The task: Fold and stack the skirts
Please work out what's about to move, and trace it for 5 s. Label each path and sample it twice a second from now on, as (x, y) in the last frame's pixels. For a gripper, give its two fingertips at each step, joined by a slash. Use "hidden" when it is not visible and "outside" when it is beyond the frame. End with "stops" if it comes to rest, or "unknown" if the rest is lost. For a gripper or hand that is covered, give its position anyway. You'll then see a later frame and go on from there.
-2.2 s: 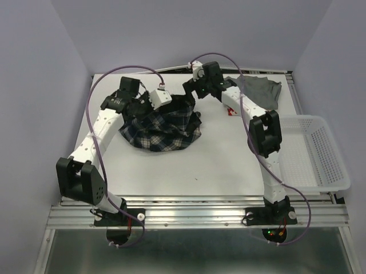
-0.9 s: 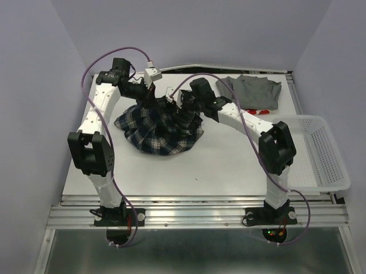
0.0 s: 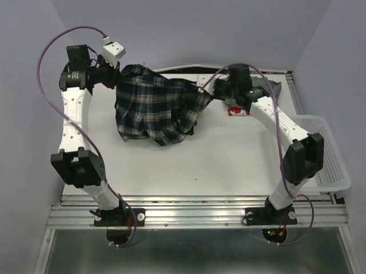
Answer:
navy plaid skirt: (157, 106) (162, 112) (156, 89) (155, 64) (168, 97) (160, 99) (160, 90) (158, 87) (155, 74) (161, 90) (168, 122)
robot's left gripper: (123, 77)/(123, 77) (128, 91)/(128, 91) (118, 62)/(118, 62) (112, 28)/(112, 28) (153, 84)/(153, 84) (107, 67)/(107, 67) (109, 68)/(109, 68) (112, 63)/(112, 63) (112, 36)/(112, 36) (115, 89)/(121, 93) (110, 109)/(121, 122)
robot's right gripper: (209, 89)/(209, 89) (217, 94)/(217, 94) (202, 52)/(202, 52) (206, 25)/(206, 25) (182, 59)/(182, 59) (200, 55)/(200, 55) (204, 51)/(204, 51) (200, 34)/(200, 34) (202, 27)/(202, 27) (200, 83)/(200, 83) (187, 148)/(186, 129)

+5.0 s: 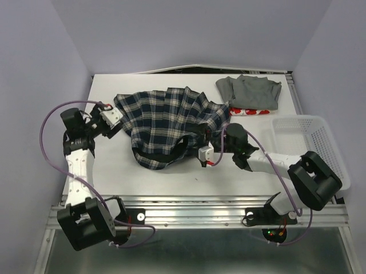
navy plaid skirt: (169, 124) (169, 127) (169, 127) (169, 126) (170, 124) (167, 112) (155, 77) (163, 124) (160, 83) (163, 58) (165, 88)
robot's left gripper: (110, 109)/(121, 122) (135, 122)/(142, 133) (134, 122)/(134, 141) (139, 133)/(142, 150) (133, 132)/(136, 144) (121, 103)/(121, 103) (101, 45)/(101, 45) (123, 115)/(123, 115) (113, 51)/(113, 51) (114, 28)/(114, 28) (128, 106)/(128, 106)
robot's right gripper: (187, 148)/(186, 129) (198, 137)/(201, 116) (194, 151)/(202, 137) (186, 157)/(199, 145) (203, 157)/(214, 147) (212, 120)/(212, 120) (213, 41)/(213, 41) (209, 125)/(209, 125) (207, 49)/(207, 49) (212, 24)/(212, 24) (206, 102)/(206, 102)

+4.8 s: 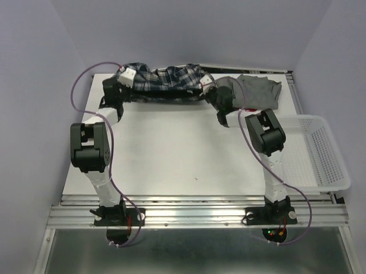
navy plaid skirt: (165, 84) (164, 96) (161, 90) (163, 105) (162, 115) (160, 123) (159, 131) (152, 139) stops
robot's left gripper: (127, 89)/(127, 89) (114, 90)/(114, 90) (113, 75)/(113, 75) (118, 106)/(118, 106) (113, 136)/(123, 154) (118, 128)/(127, 134) (121, 135)/(126, 136) (138, 89)/(148, 94) (128, 96)/(140, 102) (142, 82)/(154, 86) (158, 94)/(161, 95)
robot's right gripper: (206, 88)/(206, 88) (201, 78)/(201, 78) (202, 69)/(202, 69) (204, 96)/(204, 96) (200, 163)/(199, 145) (199, 106)/(206, 97) (202, 127)/(205, 122) (178, 162)/(181, 155) (183, 97)/(191, 92) (181, 120)/(188, 118) (181, 126)/(187, 124)

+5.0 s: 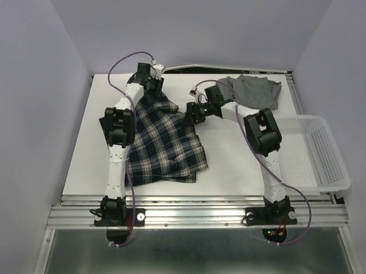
navy plaid skirt: (152, 139) (152, 139) (152, 139) (156, 147) (157, 151) (157, 153) (157, 153) (157, 153) (160, 150) (167, 142) (169, 146)
robot's left gripper: (156, 93)/(161, 95) (158, 88)/(170, 96) (169, 101)/(180, 108) (174, 119)/(174, 119) (171, 111)/(171, 111) (160, 103)/(160, 103) (158, 101)/(158, 101) (169, 92)/(180, 103) (138, 113)/(143, 117) (144, 131)/(145, 132) (147, 124)/(153, 128)
robot's right gripper: (180, 126)/(187, 124) (190, 113)/(198, 112) (198, 108)/(208, 108) (199, 102)/(209, 102) (197, 104)/(207, 101) (179, 111)/(187, 102) (183, 99)/(183, 99) (194, 71)/(206, 66) (174, 111)/(180, 105) (173, 128)/(180, 125) (185, 137)/(190, 129)

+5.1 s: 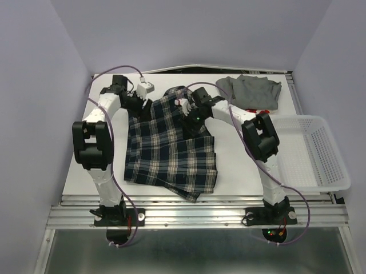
navy plaid skirt: (169, 147) (169, 147) (169, 147) (169, 145) (167, 137) (165, 136) (163, 150) (162, 147) (162, 141) (163, 134) (162, 138)
robot's left gripper: (144, 114)/(151, 119) (135, 94)/(144, 100) (134, 101)/(143, 107) (138, 111)/(138, 111) (136, 102)/(136, 102) (133, 99)/(133, 99) (130, 133)/(130, 133) (134, 167)/(134, 167) (137, 128)/(137, 128) (138, 142)/(138, 142) (141, 160)/(143, 169)
robot's right gripper: (184, 137)/(189, 129) (175, 90)/(185, 77) (176, 102)/(179, 92) (178, 96)/(178, 96) (180, 82)/(180, 82) (187, 76)/(187, 76) (187, 137)/(187, 137) (190, 162)/(190, 162) (190, 118)/(190, 118) (197, 128)/(197, 128) (197, 151)/(198, 149)

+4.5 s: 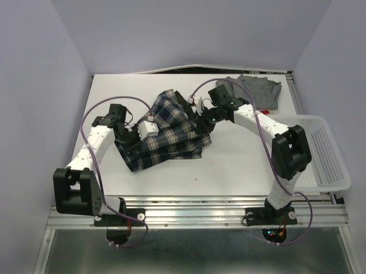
navy plaid skirt: (163, 134) (162, 138) (162, 141) (162, 142) (162, 142) (162, 142) (163, 142) (164, 141) (166, 139) (165, 137) (161, 132)
robot's left gripper: (139, 148)/(139, 148) (141, 159)/(143, 168) (138, 138)/(142, 148) (137, 152)/(140, 159) (136, 152)/(140, 160) (136, 152)/(140, 159) (137, 152)/(140, 159) (139, 148)/(143, 156) (140, 129)/(145, 138) (136, 149)/(139, 156) (145, 153)/(147, 161)
robot's right gripper: (198, 133)/(198, 133) (197, 152)/(198, 148) (189, 106)/(194, 102) (183, 113)/(189, 113) (181, 120)/(187, 121) (180, 122)/(183, 125) (182, 123)/(182, 123) (201, 115)/(201, 115) (194, 106)/(205, 101) (185, 150)/(192, 145) (175, 122)/(183, 115)

